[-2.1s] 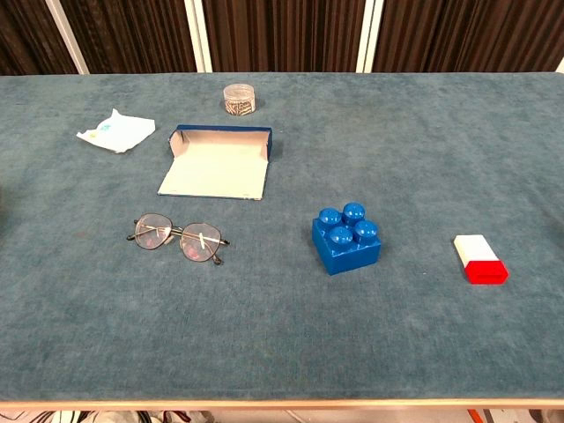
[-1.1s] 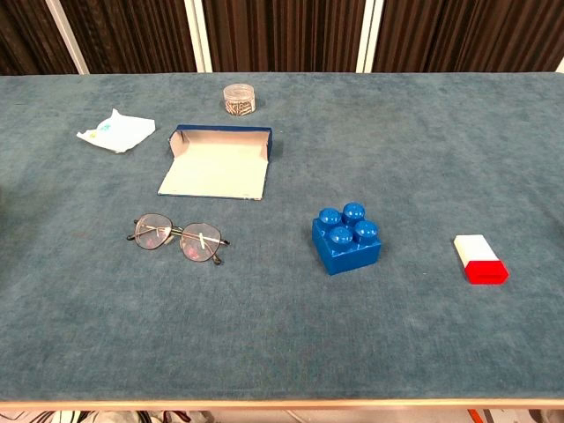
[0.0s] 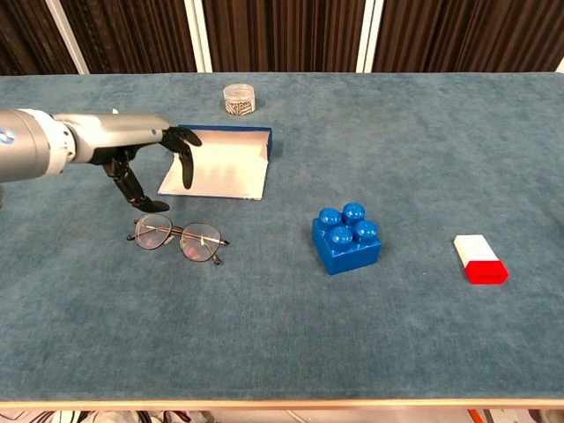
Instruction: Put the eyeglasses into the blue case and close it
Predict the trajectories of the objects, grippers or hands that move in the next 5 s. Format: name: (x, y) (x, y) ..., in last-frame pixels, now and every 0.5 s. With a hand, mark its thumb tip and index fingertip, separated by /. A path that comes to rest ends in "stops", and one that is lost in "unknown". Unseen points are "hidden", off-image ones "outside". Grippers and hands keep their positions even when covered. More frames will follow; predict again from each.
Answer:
wire-frame eyeglasses: (178, 238) (178, 238) (178, 238) (179, 238) (179, 236) (177, 230) (190, 201) (210, 159) (211, 147) (209, 149) (213, 152)
robot hand: (167, 208)/(188, 187) (180, 232)/(191, 219) (179, 235)/(187, 226) (180, 236)/(185, 227) (181, 231)/(183, 225) (178, 224)/(180, 220) (186, 197)/(188, 192) (206, 156)/(207, 151) (207, 145)/(209, 140) (206, 149)/(209, 145) (209, 151)/(213, 146)

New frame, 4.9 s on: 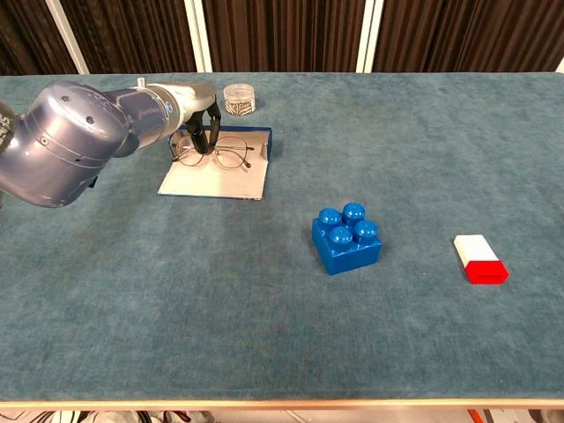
wire-frame eyeglasses: (211, 152) (216, 152) (219, 152) (221, 156) (221, 156) (221, 156) (221, 156) (221, 156) (222, 155) stops
robot hand: (208, 151)/(211, 146) (214, 151)/(217, 146) (216, 152)/(221, 147) (222, 153)/(227, 143) (230, 143)/(241, 115) (221, 163)/(237, 119) (209, 181)/(224, 132) (203, 188)/(217, 142) (205, 194)/(216, 148) (212, 196)/(223, 153) (213, 193)/(223, 152)

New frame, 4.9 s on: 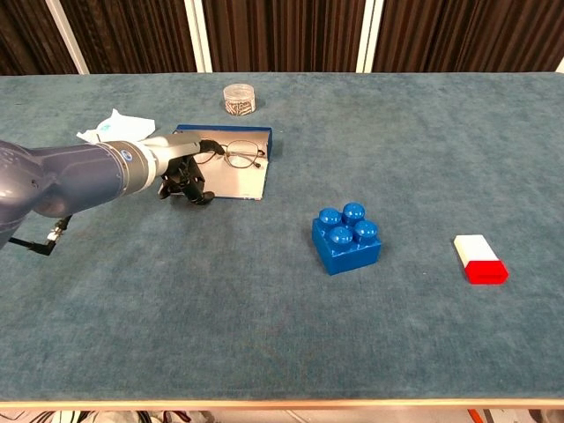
wire-frame eyeglasses: (222, 152) (221, 146) (230, 144) (234, 144) (234, 144) (234, 144) (234, 144) (234, 144) (237, 139) (241, 135) (243, 133)
blue glasses case: (218, 161) (218, 161) (219, 161) (221, 161) (221, 161) (221, 161) (221, 161) (221, 161) (223, 152) (228, 143) (234, 137)
robot hand: (212, 196)/(223, 153) (216, 184)/(223, 147) (225, 182)/(234, 141) (228, 180)/(237, 140) (214, 174)/(229, 123) (182, 200)/(210, 129) (193, 204)/(219, 140) (199, 200)/(224, 143) (199, 188)/(223, 140) (201, 170)/(223, 131) (208, 158)/(224, 133)

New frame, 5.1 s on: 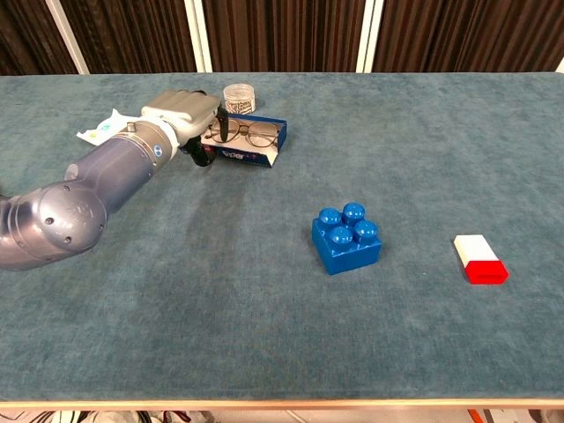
wire-frame eyeglasses: (243, 133) (243, 133) (242, 133) (235, 145) (219, 152) (228, 152) (242, 146) (246, 145) hidden hidden hidden
blue glasses case: (234, 137) (234, 137) (233, 137) (226, 148) (213, 149) (223, 149) (237, 144) (244, 142) (249, 139) stops
robot hand: (210, 160)/(224, 140) (207, 155)/(214, 139) (203, 155)/(209, 142) (191, 157)/(197, 144) (181, 137)/(187, 124) (198, 138)/(205, 124) (212, 134)/(218, 120) (220, 127)/(226, 113) (226, 122)/(233, 109) (231, 122)/(236, 109) (237, 131)/(248, 105)

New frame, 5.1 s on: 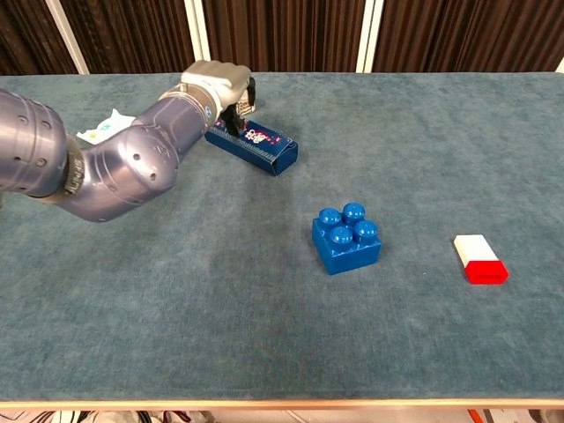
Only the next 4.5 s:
robot hand: (239, 133)/(251, 104) (242, 131)/(271, 75) (231, 126)/(277, 73) (229, 148)/(277, 99) (237, 158)/(284, 113) (238, 156)/(280, 117) (237, 154)/(277, 118) (235, 155)/(278, 118) (203, 137)/(252, 79) outside

